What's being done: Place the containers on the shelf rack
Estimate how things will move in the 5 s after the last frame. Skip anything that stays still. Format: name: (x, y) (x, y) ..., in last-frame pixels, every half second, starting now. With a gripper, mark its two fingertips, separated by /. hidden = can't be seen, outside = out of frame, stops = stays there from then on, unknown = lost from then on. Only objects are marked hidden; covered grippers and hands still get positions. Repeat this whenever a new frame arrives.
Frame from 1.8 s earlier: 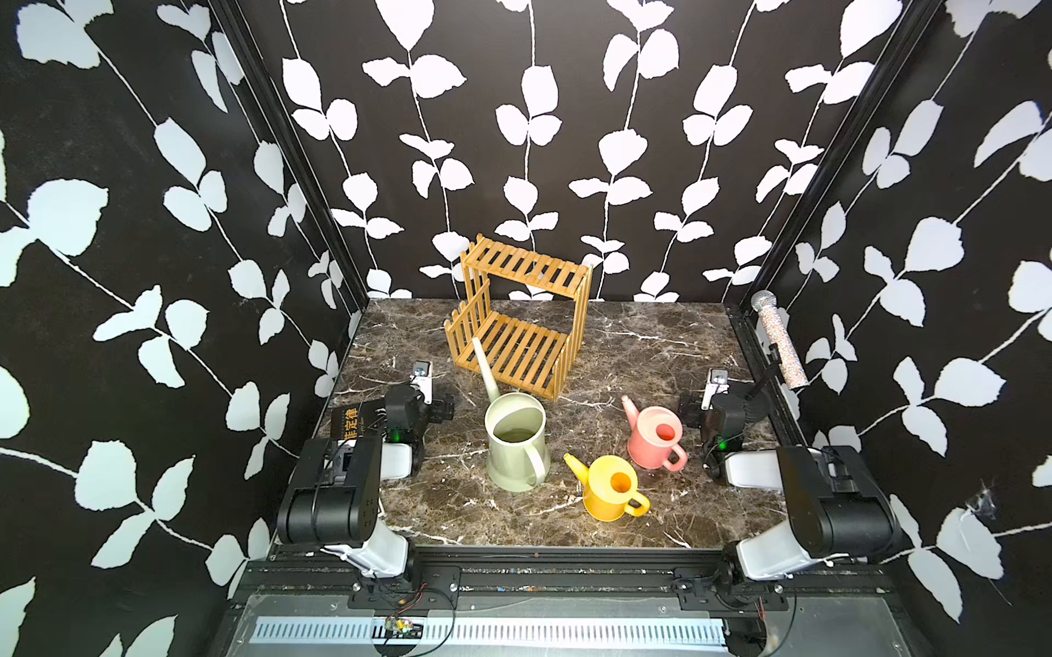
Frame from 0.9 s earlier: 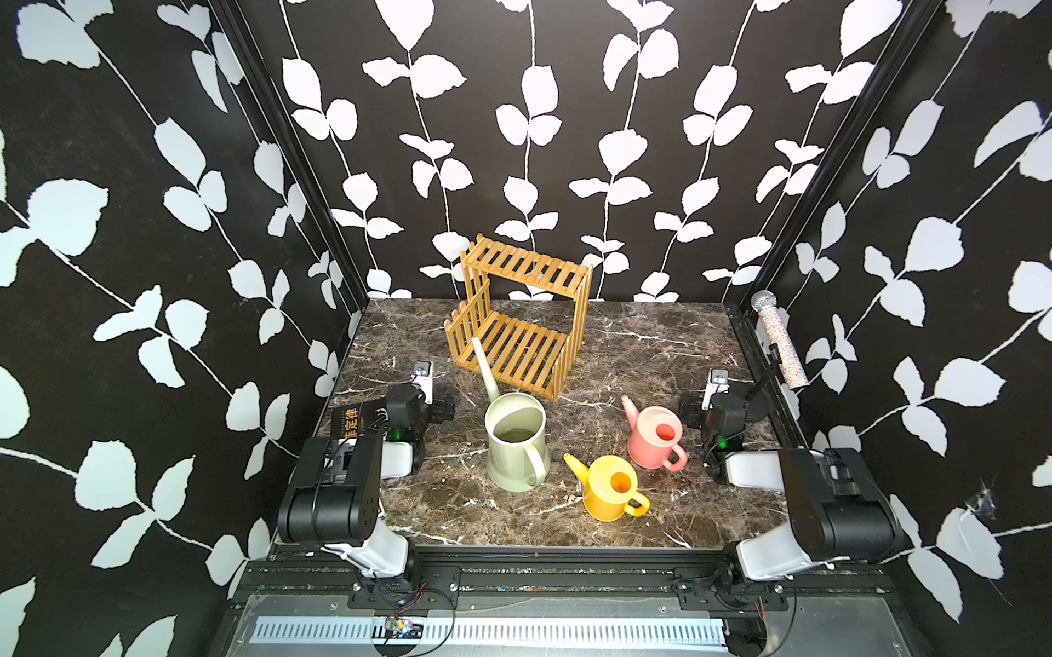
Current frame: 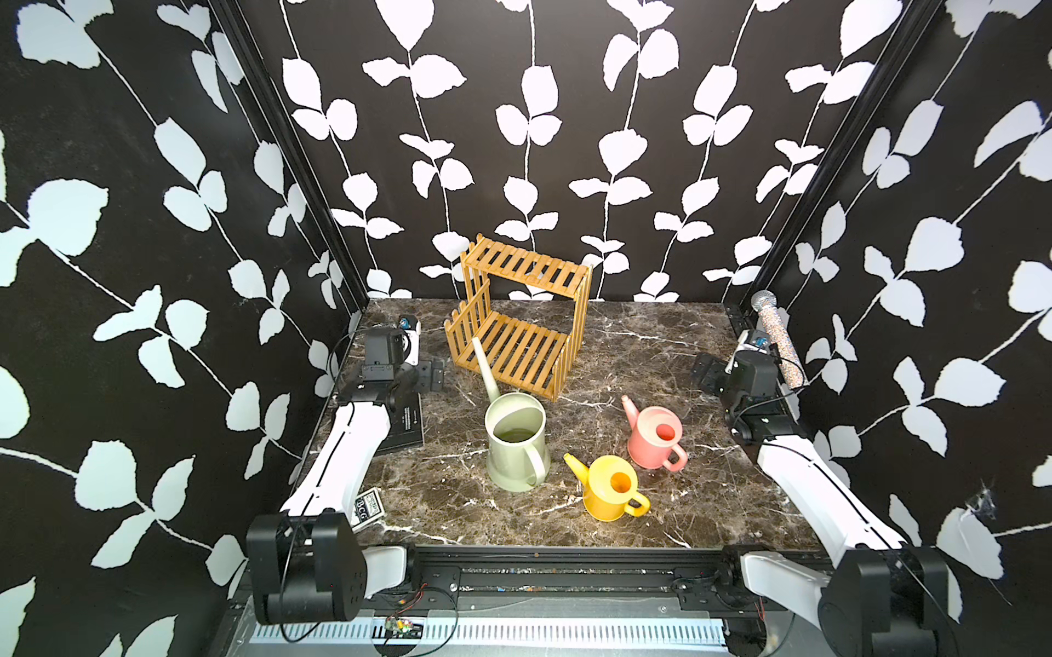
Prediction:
wooden two-tier shelf rack: (519, 317) (519, 317) (519, 317) (519, 317) (523, 316) (534, 315) (546, 316) (552, 318) (558, 320) (565, 323) (570, 325)
robot's right gripper: (697, 356)/(739, 371) (630, 348)/(670, 356) (568, 338)/(608, 340) (552, 349)/(592, 353) (562, 347)/(598, 350) (584, 338)/(612, 341) (609, 335)/(631, 337) (614, 336)/(629, 336) (613, 337)/(618, 336) (624, 338)/(627, 337) (629, 342)/(632, 342)

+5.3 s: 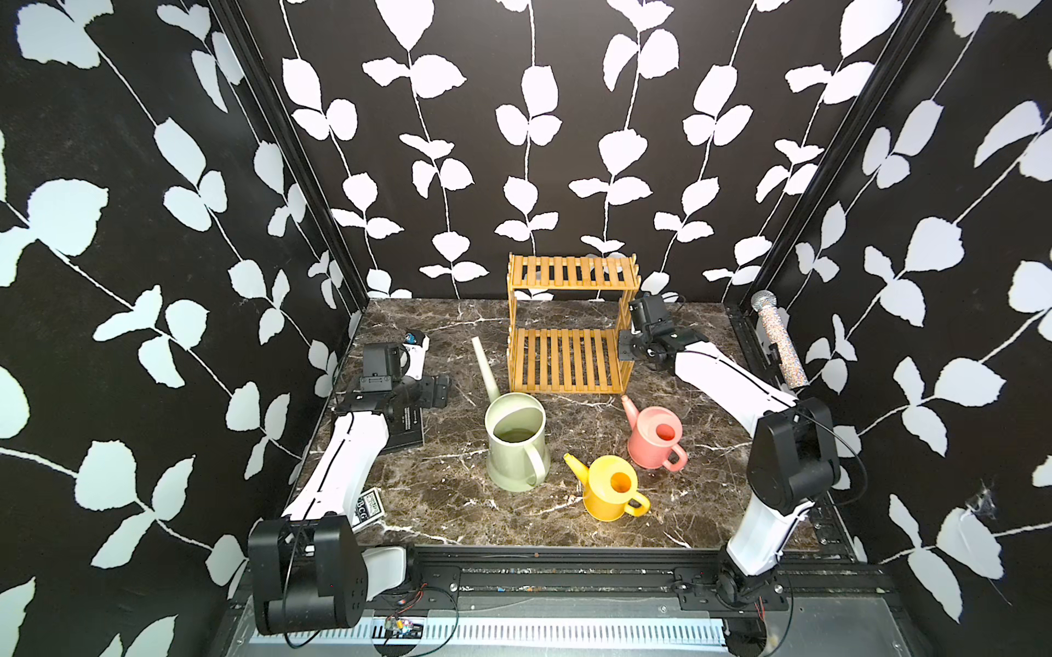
robot's left gripper: (409, 377)/(449, 382) (409, 377)/(449, 383) (409, 377)/(449, 383) (409, 377)/(449, 383) (411, 376)/(450, 385) (411, 367)/(451, 381) (419, 360)/(457, 380) (428, 360)/(462, 385) stops
robot's right gripper: (630, 342)/(633, 342) (629, 340)/(632, 340) (623, 339)/(639, 338) (630, 326)/(657, 325) (607, 359)/(650, 353) (578, 411)/(619, 399) (542, 455)/(579, 433) (522, 470)/(553, 449) (521, 464)/(540, 450) (528, 455)/(536, 450) (531, 457)/(538, 451)

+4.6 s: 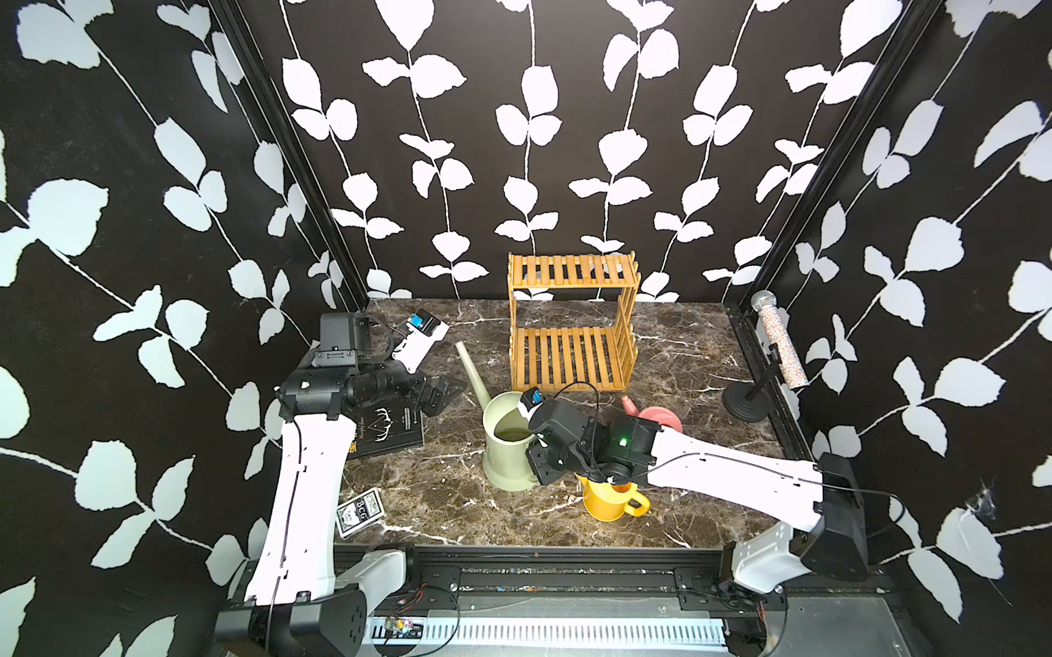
large green watering can: (510, 434) (531, 418) (552, 402) (577, 398) (587, 394) (585, 382) (582, 367) (579, 352) (573, 340) stops
robot's right gripper: (528, 455)/(535, 450) (535, 456)/(542, 450) (576, 426)/(584, 421) (602, 413)/(611, 410) (602, 414)/(611, 412) (598, 393)/(606, 392) (592, 377)/(601, 376) (581, 361)/(590, 360) (577, 348)/(585, 348) stops

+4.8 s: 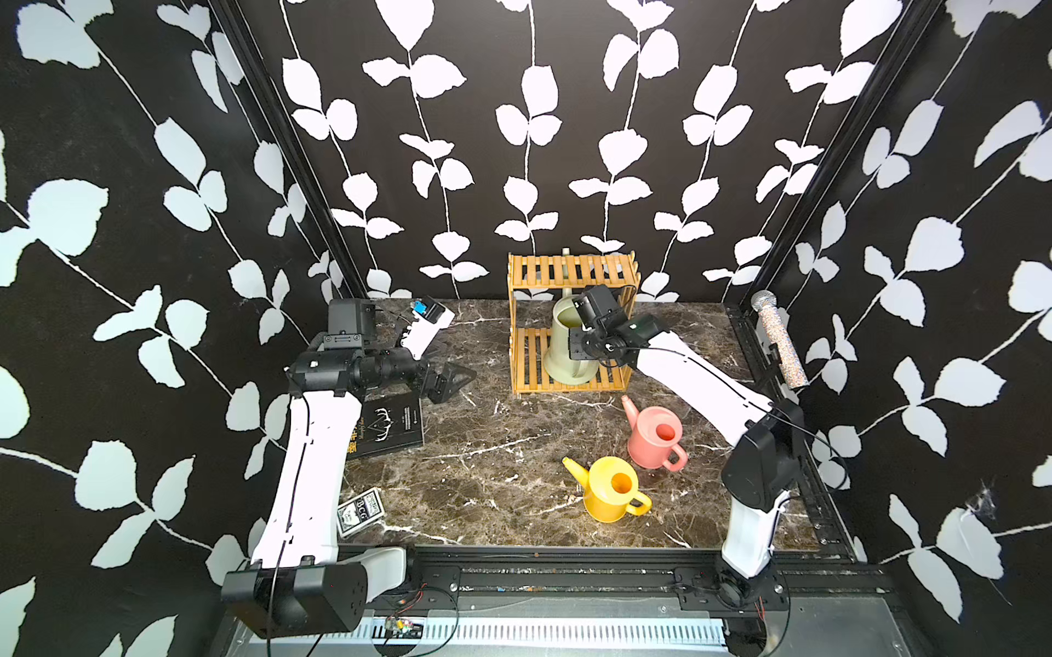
robot's left gripper: (447, 349)/(475, 375) (447, 349)/(475, 375) (448, 351)/(476, 376) (448, 351)/(476, 376) (449, 351)/(476, 376) (450, 352)/(477, 377) (475, 359)/(497, 393) (506, 390)/(520, 429) (497, 413)/(517, 446) (473, 395)/(500, 421) (471, 394)/(499, 419)
robot's right gripper: (577, 343)/(585, 343) (575, 340)/(583, 340) (574, 338)/(582, 338) (573, 338)/(581, 338) (569, 334)/(584, 334) (575, 339)/(595, 338) (605, 362)/(637, 359) (616, 410)/(657, 396) (593, 448)/(618, 416) (561, 470)/(574, 440) (564, 474)/(571, 461)

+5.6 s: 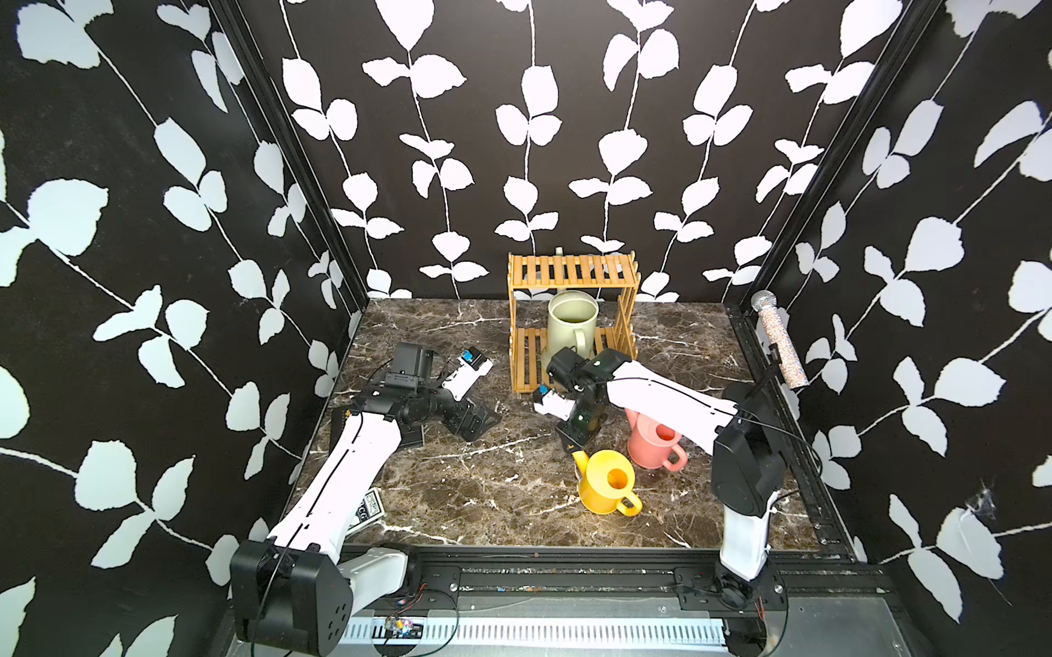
small yellow watering can: (605, 481) (584, 470) (572, 456) (561, 445) (552, 445) (551, 445) (551, 445) (551, 445) (555, 427) (562, 398) (570, 342)
robot's left gripper: (472, 393)/(499, 419) (472, 393)/(499, 418) (508, 399)/(528, 433) (517, 440)/(534, 474) (525, 444)/(541, 479) (513, 433)/(532, 467) (517, 438)/(533, 468) (520, 446)/(529, 461) (523, 445)/(526, 451) (533, 403)/(537, 409) (539, 350)/(544, 356)
robot's right gripper: (567, 451)/(572, 445) (563, 426)/(571, 425) (580, 416)/(588, 420) (580, 409)/(587, 414) (576, 404)/(589, 415) (597, 372)/(622, 387) (608, 352)/(646, 362) (610, 351)/(647, 356) (617, 362)/(655, 366) (645, 369)/(687, 370) (668, 402)/(713, 395)

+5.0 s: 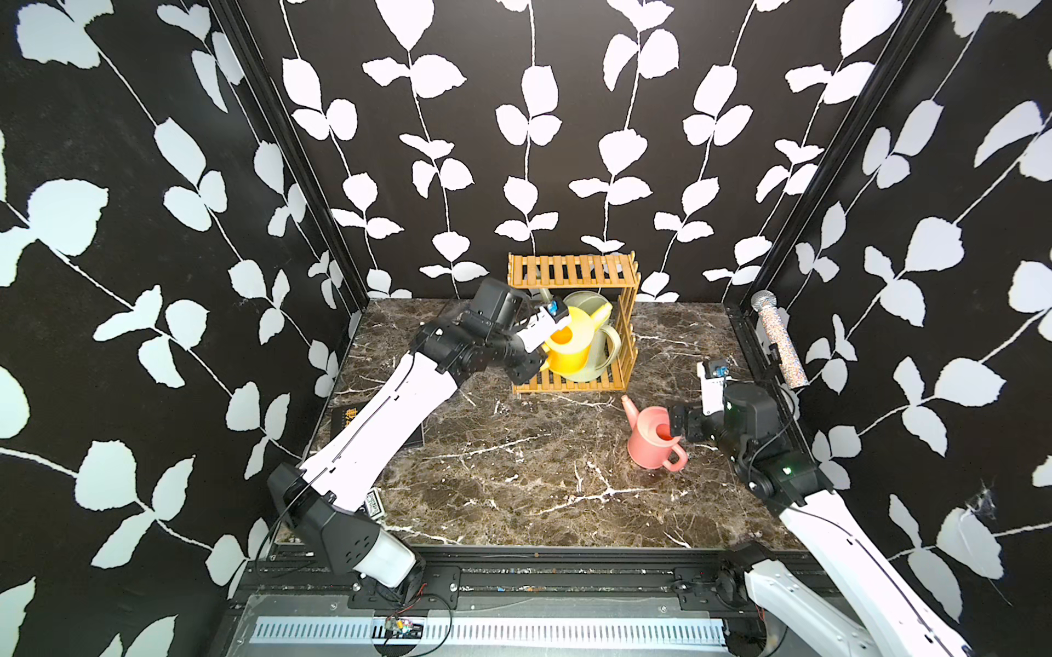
small yellow watering can: (570, 342) (567, 278) (556, 251) (545, 239) (541, 234) (538, 237) stops
robot's left gripper: (539, 350)/(544, 356) (538, 291)/(544, 296) (531, 265)/(538, 269) (532, 267)/(539, 269) (535, 262)/(543, 264) (533, 266)/(540, 266) (529, 265)/(542, 266) (516, 262)/(533, 262) (521, 268)/(539, 268) (527, 269)/(546, 269) (533, 268)/(552, 269)

